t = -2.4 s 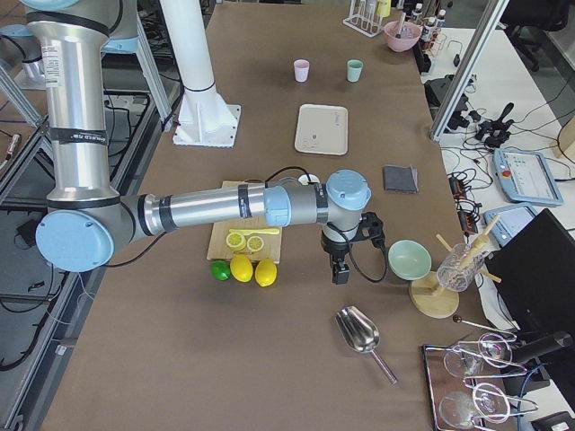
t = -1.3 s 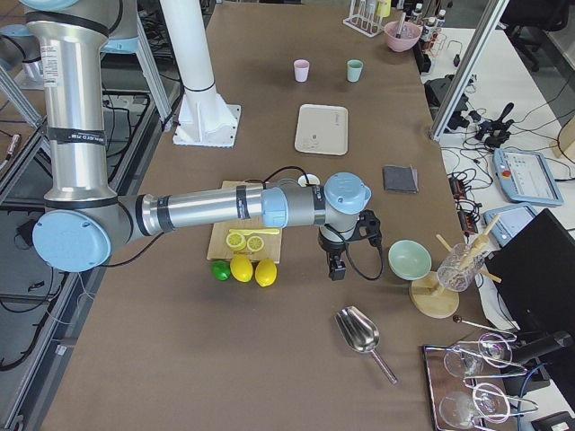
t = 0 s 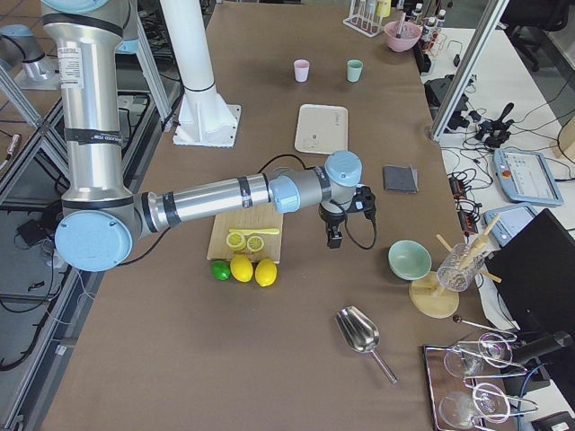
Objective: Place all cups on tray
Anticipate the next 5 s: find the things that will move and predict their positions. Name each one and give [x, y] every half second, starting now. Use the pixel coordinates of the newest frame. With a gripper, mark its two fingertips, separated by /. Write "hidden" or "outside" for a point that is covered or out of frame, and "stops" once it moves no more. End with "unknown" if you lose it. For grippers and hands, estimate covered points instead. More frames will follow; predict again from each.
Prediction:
white cup: hidden [308, 189] [308, 189] [308, 189] [309, 184] [313, 170] [314, 150] [314, 131] stops
robot's left gripper: outside outside outside outside outside outside/[323, 2] [317, 18]/[319, 24] [307, 36]/[309, 43] [301, 52]/[302, 59] [302, 58]/[302, 66] [303, 64]/[303, 65]
robot's right gripper: [325, 218]/[330, 244] [321, 194]/[324, 216] [315, 181]/[319, 200] [310, 183]/[313, 199] [310, 189]/[311, 197] [314, 182]/[314, 182] [316, 150]/[316, 150] [314, 132]/[314, 133] stops

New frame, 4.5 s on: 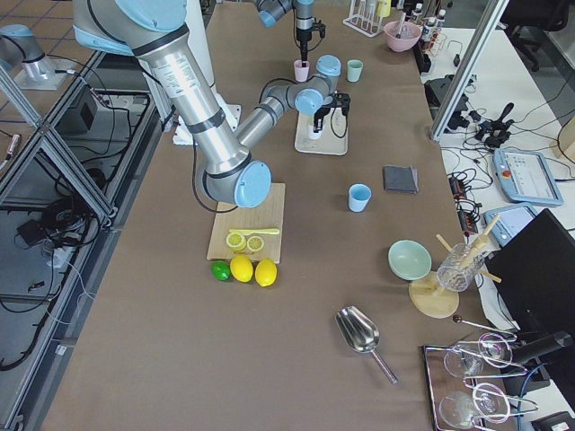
blue cup: [359, 198] [359, 198] [359, 198] [359, 198] [359, 198] [359, 198] [359, 198] [359, 198] [356, 185] [353, 172] [348, 160]
pink cup: [301, 70] [304, 71] [311, 75] hidden hidden hidden hidden [311, 109] stops
robot's left gripper: [302, 59]/[302, 66] [303, 64]/[303, 64] [310, 69]/[311, 69] [317, 79]/[317, 79] [315, 93]/[315, 93] [310, 99]/[310, 100] [310, 100]/[310, 102] [313, 92]/[314, 101] [327, 70]/[329, 79] [339, 44]/[338, 54] [343, 38]/[341, 48]
robot's right gripper: [315, 131]/[315, 131] [315, 135]/[315, 135] [314, 137]/[314, 138] [312, 137]/[312, 138] [322, 127]/[323, 141] [341, 142]/[343, 161] [355, 166]/[360, 186] [358, 187]/[363, 207] [357, 200]/[359, 212] [359, 194]/[359, 194] [347, 153]/[347, 154]

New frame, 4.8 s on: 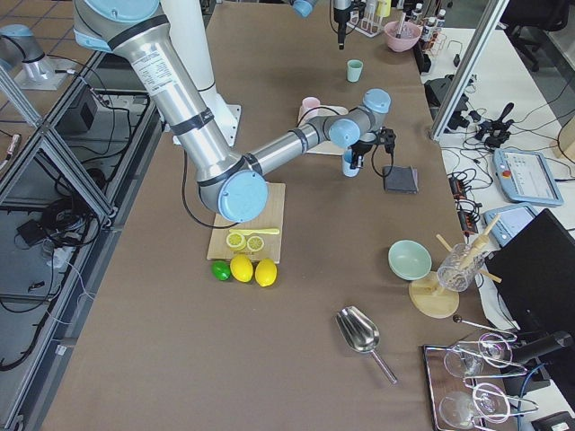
blue cup: [351, 163] [342, 152] [333, 141] [325, 132] stops
robot's left gripper: [342, 38]/[340, 48] [347, 38]/[345, 49] [353, 41]/[351, 52] [357, 46]/[356, 56] [355, 53]/[354, 63] [352, 63]/[352, 67] [351, 74]/[351, 74] [339, 95]/[339, 95] [330, 101]/[330, 101] [328, 97]/[330, 102] [336, 73]/[339, 83]
robot's right gripper: [352, 168]/[352, 168] [335, 134]/[335, 135] [325, 131]/[325, 131] [323, 132]/[323, 136] [330, 114]/[329, 129] [343, 118]/[342, 136] [343, 136]/[343, 154] [343, 143]/[343, 161] [343, 144]/[343, 162] [342, 144]/[342, 162] [350, 150]/[351, 169]

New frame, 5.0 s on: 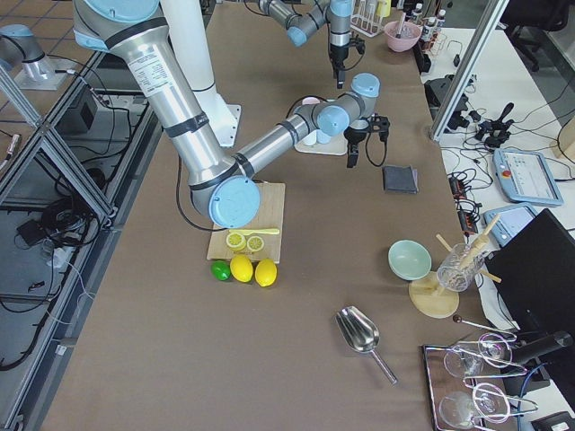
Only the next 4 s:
robot's left gripper: [335, 76]/[338, 86] [342, 28]/[340, 38] outside outside stops
robot's right gripper: [350, 148]/[350, 167] [358, 179]/[362, 201] [353, 219]/[360, 243] [345, 243]/[352, 270] [341, 253]/[347, 282] [335, 256]/[340, 285] stops

